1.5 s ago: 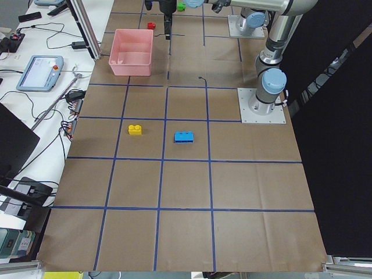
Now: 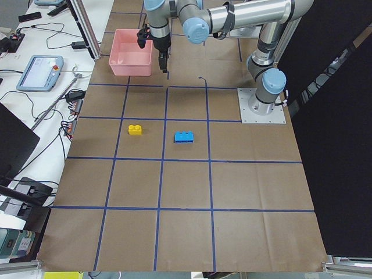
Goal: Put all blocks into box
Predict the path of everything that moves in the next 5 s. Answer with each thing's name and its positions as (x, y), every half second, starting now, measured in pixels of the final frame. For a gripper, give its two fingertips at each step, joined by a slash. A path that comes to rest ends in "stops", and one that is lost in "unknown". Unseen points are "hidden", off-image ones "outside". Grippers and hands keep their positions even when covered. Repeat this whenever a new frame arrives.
blue block: (184, 137) (184, 137) (184, 137) (184, 137) (184, 137) (184, 137) (183, 137) (182, 137) (164, 114) (148, 91) (141, 74)
robot's left gripper: (165, 73)/(167, 59) (167, 99)/(169, 85) (164, 118)/(167, 105) (162, 125)/(166, 111) (173, 138)/(176, 124) (178, 143)/(180, 129) (180, 144)/(181, 133) (178, 141)/(180, 132) (160, 123)/(163, 114) (140, 90)/(143, 82) (128, 59)/(130, 50)
robot's right gripper: outside outside outside outside (181, 7)/(180, 1) (183, 9)/(182, 3) (183, 9)/(182, 4) outside outside outside outside

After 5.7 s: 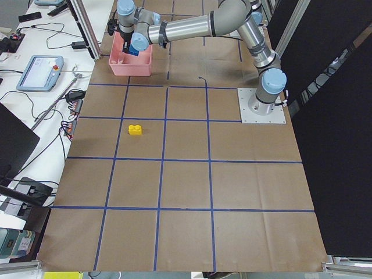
blue block: (131, 51) hidden hidden hidden hidden (134, 66) (134, 66) (134, 66) hidden hidden (134, 66)
yellow block: (135, 130) (135, 130) (135, 130) (135, 130) (135, 130) (135, 130) (133, 120) (131, 107) (132, 86) (133, 65) (133, 64)
green block: hidden hidden hidden (137, 36) (139, 45) (142, 54) stops
robot's left gripper: (127, 53)/(129, 44) (124, 57)/(125, 44) (121, 83)/(123, 70) (125, 108)/(127, 94) (133, 127)/(135, 112) (133, 137)/(136, 124) (134, 133)/(135, 128) (127, 103)/(129, 98) (128, 63)/(129, 59) (131, 60)/(133, 54) (139, 56)/(141, 45)
robot's right gripper: outside outside (137, 20)/(140, 14) (137, 41)/(140, 35) (136, 40)/(139, 32) (139, 17)/(142, 9) (148, 2)/outside (151, 6)/outside (151, 21)/(150, 14) (154, 28)/(153, 21) (154, 28)/(153, 25)

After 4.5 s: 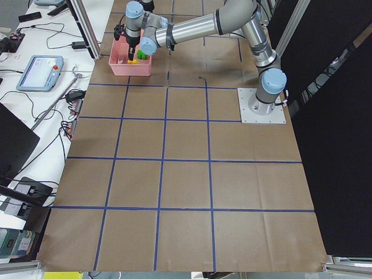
red block: hidden hidden (142, 10) (139, 9) (137, 11) (138, 26) (139, 37) (140, 44) (141, 49) stops
robot's left gripper: (132, 60)/(133, 53) (140, 55)/(142, 44) (155, 46)/(157, 35) (161, 40)/(163, 29) stops
robot's right gripper: (154, 28)/(153, 22) (154, 28)/(153, 25) (147, 20)/(146, 17) (141, 5)/(141, 2) (140, 17)/(140, 14) (141, 34)/(142, 30) (141, 36)/(143, 28) (140, 32)/(143, 24) (143, 18)/(145, 9) (158, 0)/outside outside

